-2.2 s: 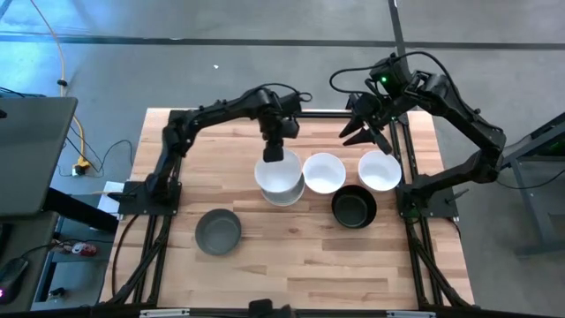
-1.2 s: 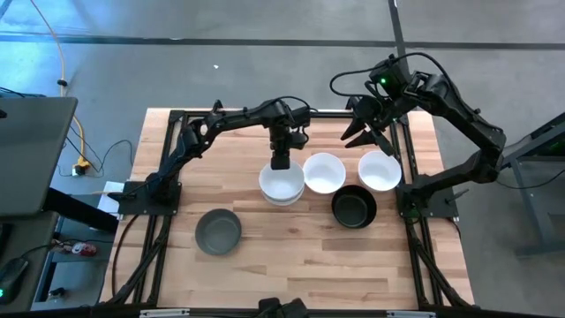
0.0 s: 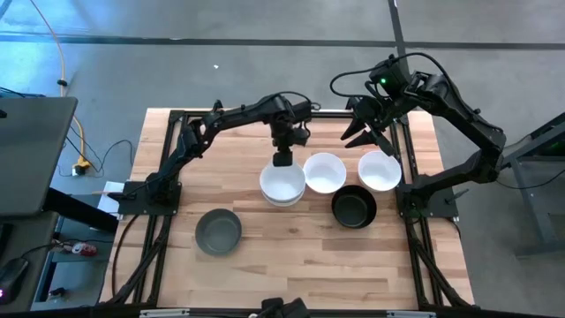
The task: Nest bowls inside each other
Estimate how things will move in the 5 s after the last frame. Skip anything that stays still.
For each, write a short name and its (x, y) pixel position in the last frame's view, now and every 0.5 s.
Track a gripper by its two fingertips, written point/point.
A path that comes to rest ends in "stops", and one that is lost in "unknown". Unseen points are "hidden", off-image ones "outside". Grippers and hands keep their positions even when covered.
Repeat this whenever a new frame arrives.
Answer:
robot's left gripper: (287, 155)/(287, 163) (289, 157)/(289, 157) (289, 158)/(289, 158) (289, 160)/(289, 160) (291, 160)/(291, 160) (290, 163)/(290, 163) (286, 167)/(286, 167) (294, 151)/(294, 152) (263, 101)/(265, 106) (243, 116)/(244, 121) (222, 122)/(223, 127)
robot's right gripper: (345, 147)/(342, 140) (346, 148)/(343, 142) (348, 149)/(344, 143) (348, 151)/(345, 145) (348, 151)/(345, 145) (349, 151)/(345, 145) (350, 152)/(346, 146) (346, 133)/(346, 127) (359, 109)/(363, 103) (342, 130)/(345, 126) (332, 137)/(333, 133)

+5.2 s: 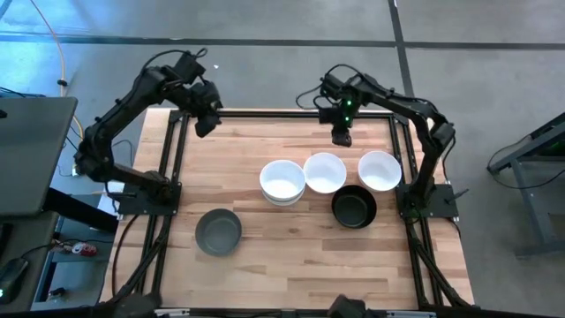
white bowl: (324, 173) (324, 173) (324, 173) (324, 173) (324, 172) (324, 172) (324, 171) (322, 164) (315, 156) (308, 158) (300, 163)
robot's right gripper: (333, 143)/(333, 138) (337, 156)/(337, 152) (329, 151)/(329, 146) (325, 154)/(325, 150) (324, 154)/(325, 150) (322, 155)/(322, 151) (323, 152)/(323, 152) (324, 146)/(324, 146) (321, 131)/(321, 131) (315, 137)/(315, 137) (302, 140)/(302, 140)

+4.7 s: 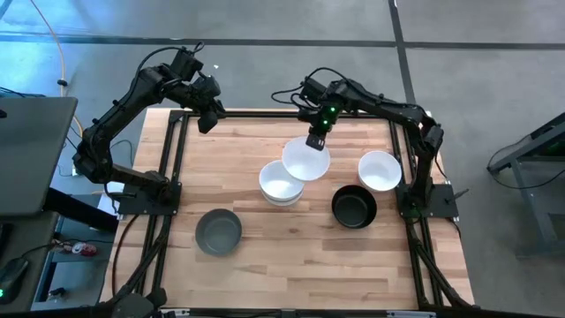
white bowl: (305, 159) (297, 166) (288, 172) (282, 178) (282, 180) stops
robot's left gripper: (225, 112)/(226, 117) (227, 115)/(228, 120) (227, 115)/(228, 120) (228, 125)/(228, 130) (229, 125)/(230, 130) (230, 121)/(231, 126) (230, 121)/(231, 126) (226, 143)/(226, 148) (222, 181)/(221, 186) (223, 199)/(222, 204) (225, 203)/(224, 208)
robot's right gripper: (311, 140)/(311, 140) (300, 140)/(300, 140) (294, 154)/(294, 154) (292, 162)/(292, 162) (295, 165)/(295, 165) (292, 165)/(292, 165) (292, 163)/(295, 157) (296, 123)/(297, 114) (320, 102)/(319, 91) (347, 100)/(346, 87) (354, 100)/(353, 87)

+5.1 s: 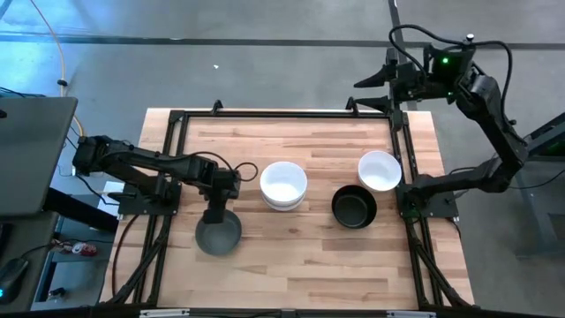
gray bowl: (218, 231) (218, 231) (220, 230) (222, 228) (222, 227) (222, 227) (222, 227) (223, 224) (223, 219) (229, 194) (243, 173)
robot's left gripper: (226, 202)/(225, 208) (226, 203)/(226, 209) (226, 205)/(225, 211) (226, 200)/(225, 206) (228, 201)/(228, 207) (230, 202)/(229, 208) (230, 204)/(229, 209) (230, 206)/(230, 206) (226, 198)/(226, 198) (229, 175)/(229, 175) (240, 140)/(240, 140)
robot's right gripper: (354, 100)/(353, 87) (354, 100)/(353, 87) (354, 100)/(353, 87) (354, 101)/(353, 88) (354, 104)/(353, 91) (354, 104)/(353, 91) (354, 104)/(353, 91) (354, 105)/(353, 92) (355, 107)/(353, 94) stops

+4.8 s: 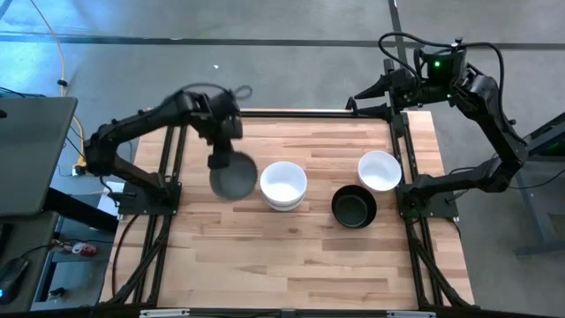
gray bowl: (233, 176) (259, 170) (279, 167) (281, 174) (282, 182) stops
robot's left gripper: (233, 152)/(233, 152) (260, 141)/(260, 141) (283, 145)/(283, 145) (284, 159)/(284, 159) (285, 162)/(285, 163) (289, 151)/(288, 158) (284, 152)/(282, 161) (269, 137)/(265, 148) (258, 131)/(254, 143) stops
robot's right gripper: (356, 111)/(354, 99) (356, 112)/(354, 100) (359, 120)/(357, 109) (359, 122)/(357, 110) (360, 123)/(358, 111) (361, 124)/(358, 113) (367, 133)/(366, 123) (361, 137)/(364, 130) (380, 151)/(384, 143) stops

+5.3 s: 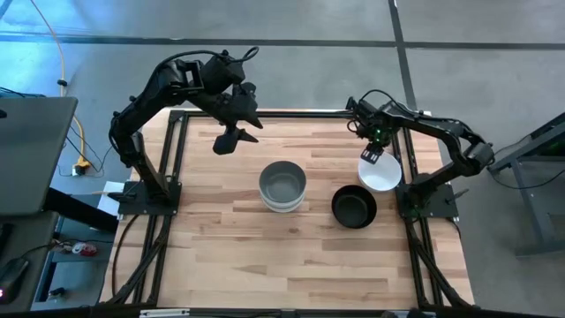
white bowl: (380, 170) (380, 170) (380, 170) (365, 164) (352, 150) (339, 137) (326, 145) (308, 154) (291, 162) (285, 168) (280, 173)
robot's left gripper: (262, 129)/(258, 141) (262, 131)/(257, 143) (262, 131)/(257, 143) (262, 131)/(258, 143) (262, 131)/(258, 143) (253, 115)/(252, 127) (235, 91)/(238, 103) (230, 85)/(234, 97) (229, 92)/(232, 104) (209, 96)/(214, 107) (207, 89)/(212, 100)
robot's right gripper: (376, 152)/(379, 147) (374, 153)/(376, 148) (374, 154)/(376, 150) (372, 148)/(372, 148) (363, 137)/(363, 137) (354, 128)/(354, 128) (348, 139)/(348, 139) (331, 156)/(331, 156) (308, 157)/(308, 157) (298, 163)/(298, 163) (299, 162)/(299, 162)

